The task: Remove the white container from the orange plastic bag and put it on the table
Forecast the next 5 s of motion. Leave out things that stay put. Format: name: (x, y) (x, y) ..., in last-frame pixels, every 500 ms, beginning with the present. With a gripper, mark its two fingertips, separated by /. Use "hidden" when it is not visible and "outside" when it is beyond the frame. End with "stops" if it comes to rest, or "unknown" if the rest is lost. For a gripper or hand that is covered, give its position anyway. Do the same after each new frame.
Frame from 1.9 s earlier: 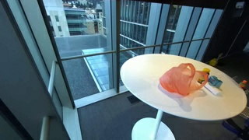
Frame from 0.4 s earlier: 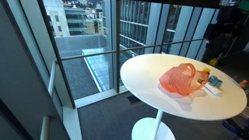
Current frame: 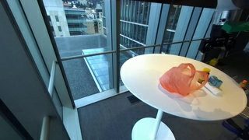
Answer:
orange plastic bag: (181, 80) (181, 80) (180, 80) (180, 79) (179, 79) (179, 77) stops
gripper: (222, 59)/(204, 60) (218, 69)/(200, 70) (217, 70)/(200, 71) (211, 74)/(194, 75) (199, 76)/(183, 76) (193, 77)/(178, 75) (189, 77)/(175, 75) (185, 78)/(171, 74) (184, 79)/(171, 75) (184, 80)/(171, 76) (184, 82)/(171, 78)

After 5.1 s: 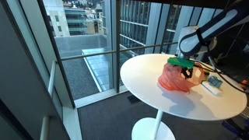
orange plastic bag: (177, 77) (180, 77) (181, 76) (182, 76) (182, 77) (182, 77) (180, 75) (179, 75) (178, 76) (177, 74) (169, 72)
white container with orange label: hidden hidden hidden hidden hidden hidden hidden hidden hidden (176, 76) (175, 70)
gripper: (184, 82)/(171, 78) (181, 81)/(174, 78) (180, 78)/(180, 78) (186, 77)/(185, 77) (191, 77)/(182, 76) (193, 76)/(178, 74) (187, 76)/(174, 74) (182, 78)/(169, 75) (180, 82)/(170, 79) (178, 78)/(170, 76) (179, 72)/(170, 70)

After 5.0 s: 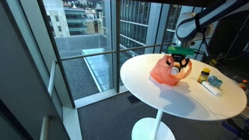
white container with orange label: (175, 70) (178, 69) (183, 71) (190, 76) (196, 79) (198, 78) (199, 79) (199, 80) (197, 82) stops
gripper: (179, 72)/(170, 70) (182, 71)/(173, 70) (187, 71)/(178, 71) (195, 76)/(184, 76) (201, 80)/(190, 79) (203, 80)/(192, 78) (203, 81)/(194, 79) (203, 82)/(193, 80) (203, 82)/(191, 80) (203, 80)/(188, 77) (204, 78)/(189, 77)

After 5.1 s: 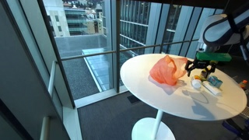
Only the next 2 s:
gripper: (205, 78)/(189, 76) (205, 74)/(190, 73) (210, 66)/(195, 66) (223, 55)/(210, 57) (234, 42)/(222, 44)

